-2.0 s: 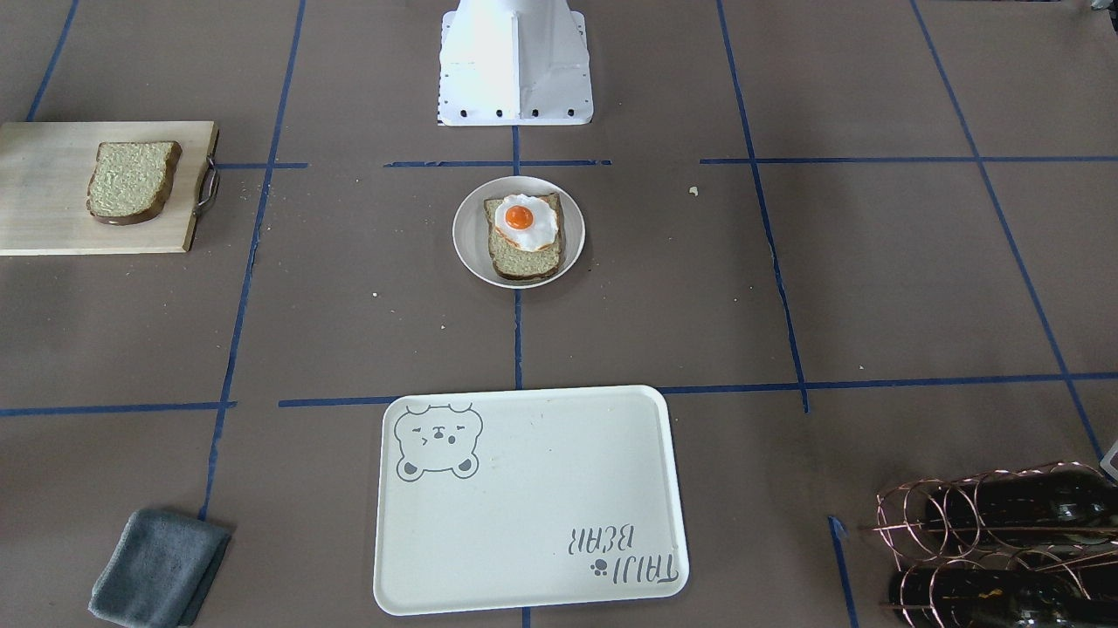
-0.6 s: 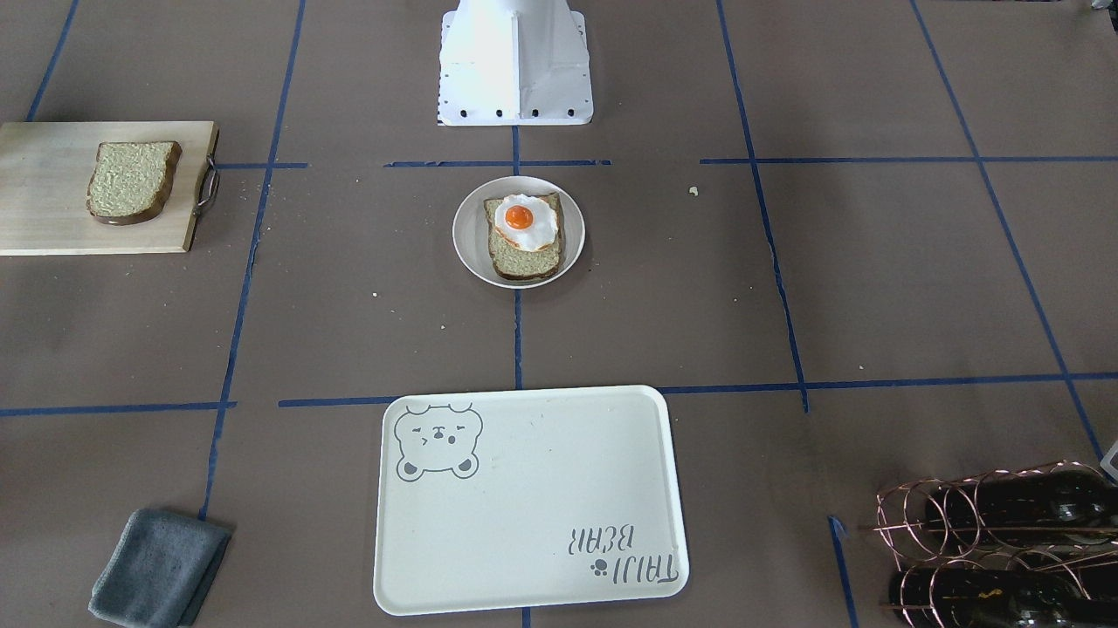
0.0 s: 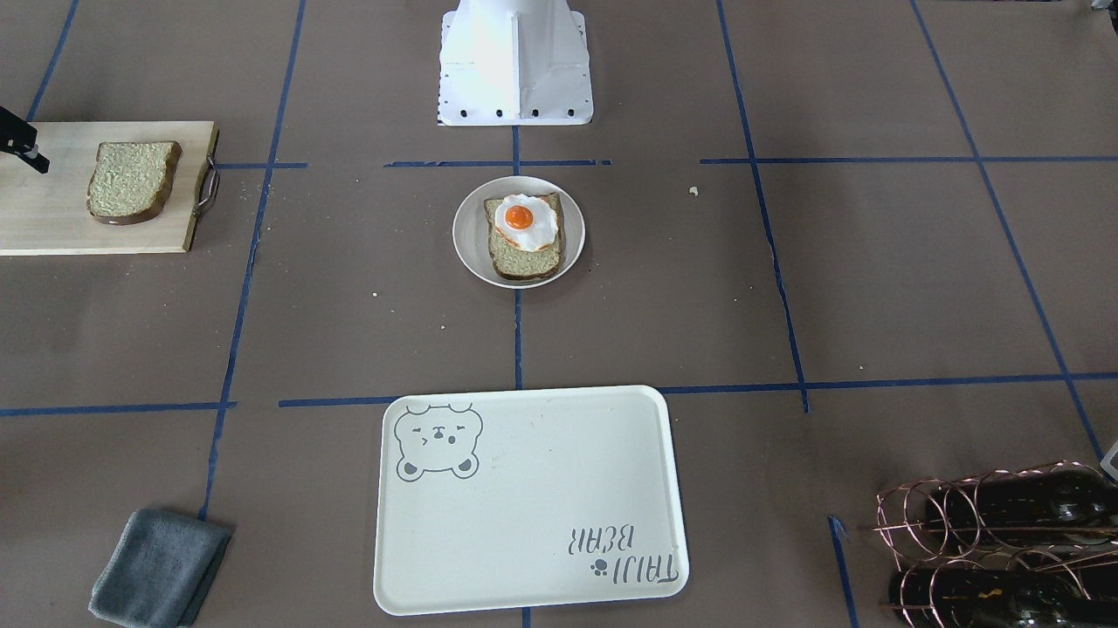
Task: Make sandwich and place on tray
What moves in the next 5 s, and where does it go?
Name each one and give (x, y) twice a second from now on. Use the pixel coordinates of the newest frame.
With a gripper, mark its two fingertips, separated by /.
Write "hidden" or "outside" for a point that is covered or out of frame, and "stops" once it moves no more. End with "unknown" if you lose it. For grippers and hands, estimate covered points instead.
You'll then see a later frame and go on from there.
bread slice: (133, 181) (133, 181) (132, 181) (132, 181) (131, 181) (147, 180) (224, 181) (308, 183) (391, 186) (453, 203) (515, 220)
robot's right gripper: (48, 169)/outside (103, 172)/(50, 182) (117, 183)/(67, 188) (109, 189)/(79, 192) (106, 190)/(97, 191) (115, 185)/(109, 186) (128, 174)/(124, 175) (206, 169)/(203, 170) (360, 194)/(357, 196) (480, 216)/(477, 217) (494, 230)/(491, 231)

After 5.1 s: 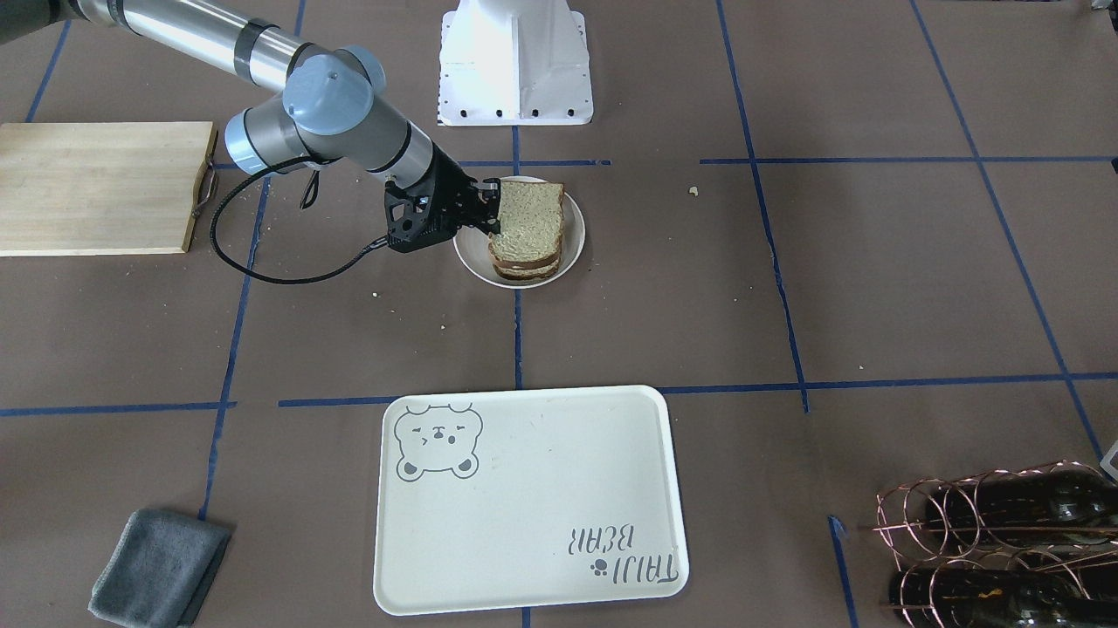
robot's left gripper: outside/(1114, 175) outside/(1114, 174) outside/(1069, 184) (970, 225)/(922, 197) (751, 220)/(708, 205) (620, 211)/(590, 207) (592, 215)/(571, 213) (587, 219)/(568, 218) (581, 222)/(569, 220) (576, 226)/(565, 225) (573, 229)/(567, 228)
robot's right gripper: (494, 231)/(491, 232) (499, 231)/(485, 235) (506, 222)/(473, 232) (437, 202)/(381, 208) (341, 201)/(286, 199) (328, 204)/(274, 201) stops

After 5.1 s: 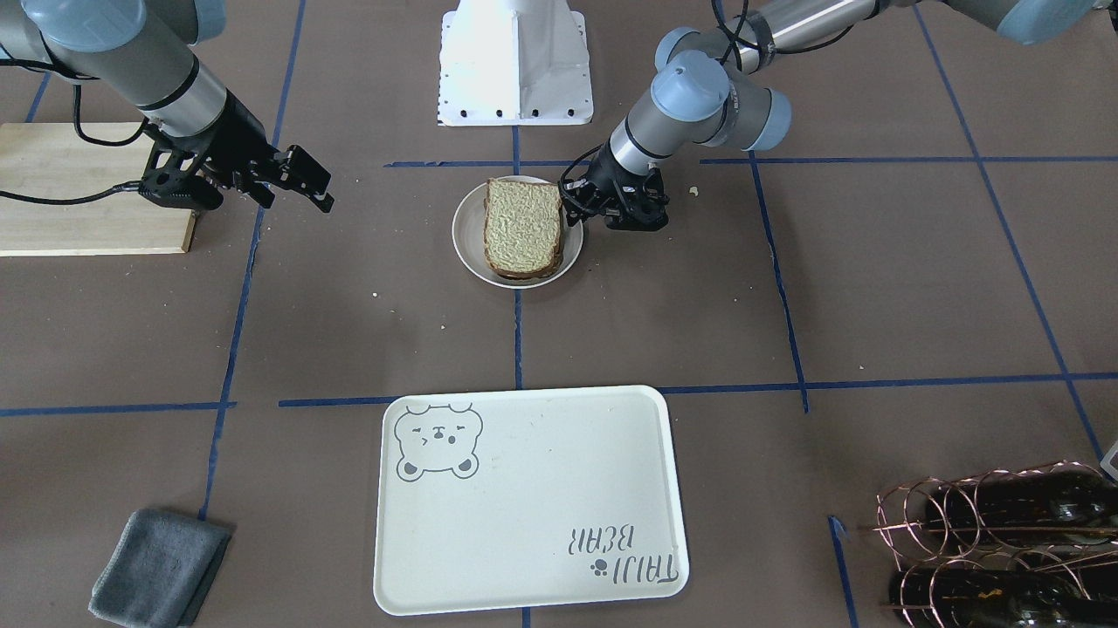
bread slice: (524, 229) (509, 240) (501, 269) (513, 342) (525, 415) (535, 477) stops
round white plate: (517, 232) (504, 244) (498, 275) (510, 349) (521, 423) (530, 484) stops
bread slice with fried egg: (524, 235) (509, 246) (501, 274) (512, 347) (524, 419) (532, 480) stops
robot's left gripper: (571, 228)/(566, 228) (558, 226)/(555, 226) (533, 242)/(530, 243) (530, 327)/(528, 329) (552, 411)/(550, 413) (551, 421)/(549, 424) (542, 408)/(538, 415) (563, 354)/(556, 362) (685, 266)/(676, 268) (894, 250)/(880, 247) (1112, 226)/(1090, 222)
robot's right gripper: (328, 207)/(274, 204) (326, 205)/(272, 202) (318, 199)/(264, 196) (312, 197)/(258, 193) (311, 196)/(257, 192) (313, 195)/(259, 191) (314, 195)/(260, 191) (294, 198)/(240, 193) (139, 208)/(79, 202) outside outside

